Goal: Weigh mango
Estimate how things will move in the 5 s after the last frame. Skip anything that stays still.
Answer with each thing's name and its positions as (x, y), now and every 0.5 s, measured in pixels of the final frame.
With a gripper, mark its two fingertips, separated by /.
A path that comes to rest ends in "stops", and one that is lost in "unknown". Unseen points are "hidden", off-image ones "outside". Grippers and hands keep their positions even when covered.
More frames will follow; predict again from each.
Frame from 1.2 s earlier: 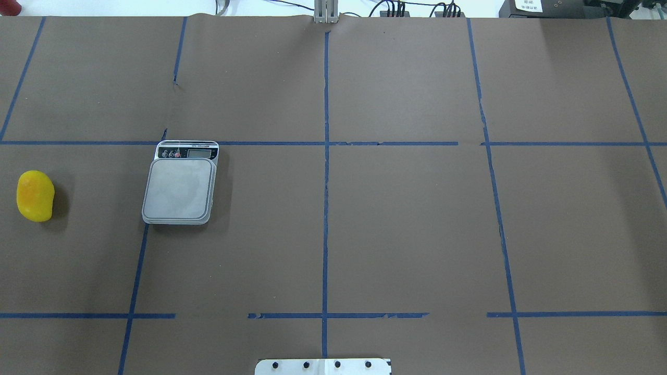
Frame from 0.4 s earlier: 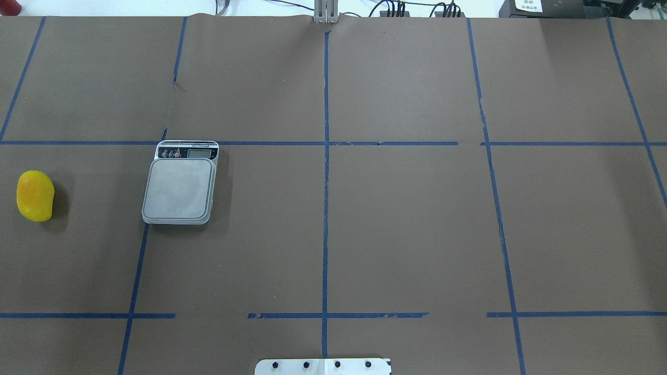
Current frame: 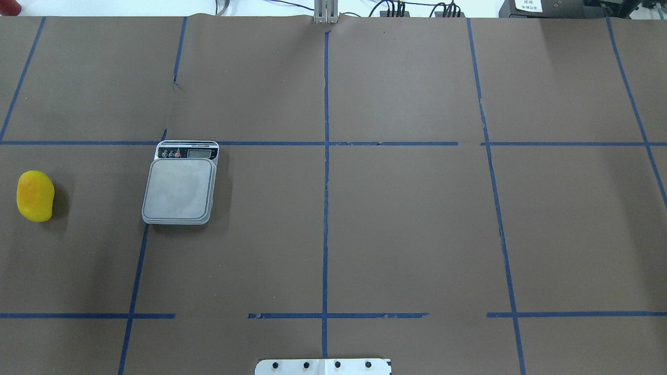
yellow mango: (35, 196) (35, 196) (35, 196) (35, 196) (42, 190) (57, 183) (140, 170) (162, 177) stops
robot's left gripper: outside outside (15, 190)/(55, 178) (20, 201)/(61, 191) (32, 204)/(59, 194) (72, 171)/(99, 160) (134, 171)/(160, 161) (155, 183)/(181, 175) (158, 183)/(184, 175) (127, 158)/(166, 145) outside/(28, 109)

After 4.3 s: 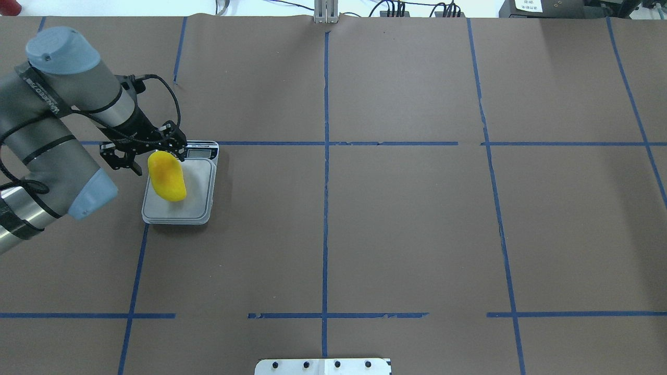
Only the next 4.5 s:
robot's left gripper: (145, 173)/(180, 161) (43, 124)/(87, 115) outside outside outside outside outside stops

